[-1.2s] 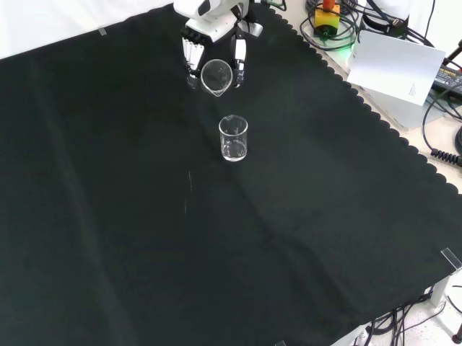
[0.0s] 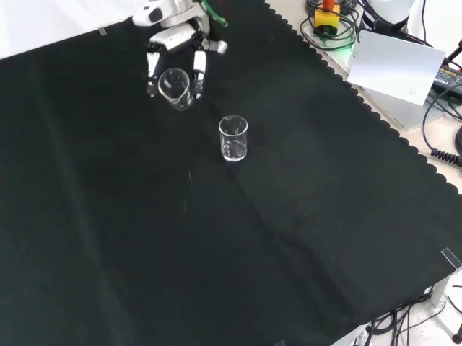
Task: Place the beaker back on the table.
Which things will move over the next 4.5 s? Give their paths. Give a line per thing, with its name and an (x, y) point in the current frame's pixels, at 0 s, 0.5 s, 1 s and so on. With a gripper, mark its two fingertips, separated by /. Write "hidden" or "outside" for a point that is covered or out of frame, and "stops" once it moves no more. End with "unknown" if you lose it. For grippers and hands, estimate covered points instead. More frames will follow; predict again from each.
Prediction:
clear glass beaker: (177, 89) (174, 111) (173, 127) (173, 133) (172, 136) (173, 133) stops
robot gripper: (152, 95)/(196, 97) (150, 116)/(193, 118) (149, 131)/(191, 132) (149, 137)/(191, 139) (148, 141)/(190, 141) (150, 137)/(191, 137) (147, 133)/(191, 134) (141, 127)/(191, 128) (136, 108)/(191, 111) (133, 91)/(189, 96)

